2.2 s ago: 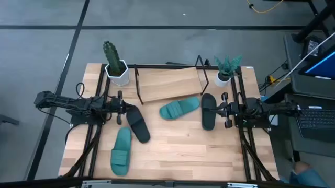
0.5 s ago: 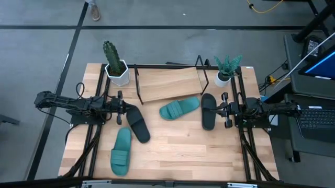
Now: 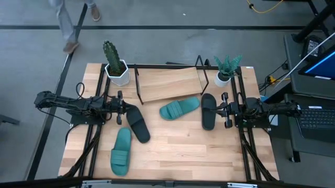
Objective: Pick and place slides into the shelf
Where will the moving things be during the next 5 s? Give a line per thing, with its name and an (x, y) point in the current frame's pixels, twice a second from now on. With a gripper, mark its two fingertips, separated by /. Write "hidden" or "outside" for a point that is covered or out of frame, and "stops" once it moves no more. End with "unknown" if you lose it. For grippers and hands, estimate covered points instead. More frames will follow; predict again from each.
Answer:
robot's left gripper: (136, 107)/(136, 107) (136, 107)/(136, 107) (136, 107)/(136, 107) (136, 107)/(136, 107) (136, 107)/(136, 107) (136, 107)/(136, 107) (136, 107)/(136, 107) (134, 108)/(134, 108) (136, 103)/(136, 103) (138, 102)/(138, 102) (140, 114)/(140, 114)
robot's right gripper: (211, 111)/(210, 110) (211, 111)/(210, 110) (211, 111)/(210, 110) (211, 111)/(210, 110) (211, 111)/(210, 110) (211, 111)/(210, 110) (211, 110)/(211, 110) (212, 108)/(212, 108) (212, 101)/(212, 101) (206, 97)/(206, 97) (200, 104)/(200, 104)

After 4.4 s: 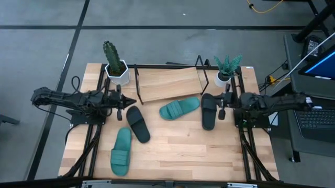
robot's left gripper: (137, 102)/(137, 102) (140, 112)/(140, 112) (140, 121)/(140, 121) (141, 120)/(141, 120) stops
robot's right gripper: (208, 98)/(208, 98) (200, 103)/(200, 103) (200, 105)/(200, 105) (203, 108)/(203, 108) (208, 111)/(208, 111) (207, 114)/(208, 113) (206, 114)/(207, 109) (207, 111)/(208, 107) (207, 108)/(209, 104) stops

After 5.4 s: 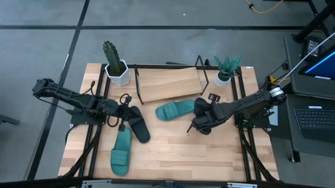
black slide sandal: (203, 116) (196, 106) (191, 92) (192, 83) (193, 80) stops
robot's right gripper: (204, 107)/(204, 107) (197, 98)/(197, 97) (192, 85)/(192, 85) (189, 77)/(189, 76) (190, 72)/(190, 71) (193, 73)/(193, 72) (194, 71)/(194, 70) (194, 73)/(194, 72) (194, 73)/(194, 73) stops

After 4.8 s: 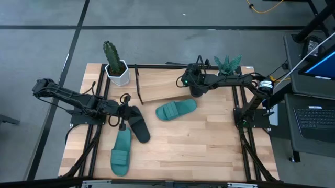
robot's left gripper: (140, 116)/(140, 116) (140, 116)/(140, 116) (140, 116)/(140, 116) (140, 116)/(140, 116) (140, 116)/(140, 116) (138, 120)/(138, 120) (136, 127)/(136, 127) (135, 128)/(135, 128) (133, 129)/(133, 129) (134, 126)/(134, 126) (134, 126)/(134, 126)
robot's right gripper: (194, 75)/(194, 72) (194, 76)/(194, 70) (190, 78)/(190, 73) (183, 82)/(183, 80) (188, 98)/(188, 98) (181, 111)/(181, 111) (180, 108)/(180, 107) (176, 108)/(176, 108) (176, 107)/(176, 107) (176, 110)/(176, 110) (176, 111)/(176, 111)

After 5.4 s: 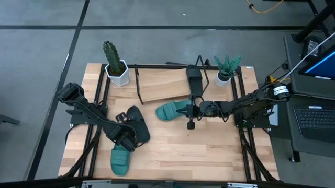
black slide sandal: (138, 124) (138, 124) (138, 124) (138, 124) (139, 123) (140, 123) (145, 124) (149, 125) (154, 117) (158, 112) (160, 110)
robot's left gripper: (133, 124)/(135, 128) (131, 123)/(133, 127) (130, 122)/(132, 126) (131, 120)/(133, 123) (132, 121)/(132, 121) (136, 122)/(136, 122) (142, 120)/(142, 120) (145, 116)/(145, 116) (148, 108)/(148, 108) (154, 104)/(154, 104) (155, 102)/(155, 102)
robot's right gripper: (176, 111)/(176, 111) (176, 111)/(176, 111) (176, 111)/(176, 111) (176, 111)/(176, 111) (176, 111)/(176, 111) (176, 111)/(176, 111) (175, 114)/(175, 113) (170, 117)/(169, 115) (169, 115)/(169, 110) (167, 115)/(167, 111) (162, 111)/(163, 107)

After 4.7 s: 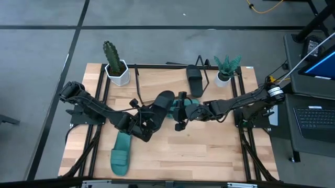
black slide sandal: (160, 111) (160, 110) (161, 109) (162, 110) (164, 105) (168, 98) (171, 91) (173, 81) (177, 78) (178, 83) (179, 82)
robot's left gripper: (154, 103)/(154, 103) (155, 103)/(155, 103) (155, 106)/(155, 106) (155, 108)/(155, 108) (155, 108)/(156, 109) (151, 108)/(153, 111) (145, 114)/(145, 114) (141, 116)/(141, 116) stops
robot's right gripper: (166, 111)/(166, 106) (161, 108)/(161, 103) (163, 106)/(163, 102) (164, 106)/(164, 102) (165, 104)/(165, 104) (169, 101)/(169, 100) (175, 83)/(175, 83) (176, 73)/(176, 73) (180, 71)/(180, 70) (182, 75)/(182, 75) (182, 74)/(183, 74)

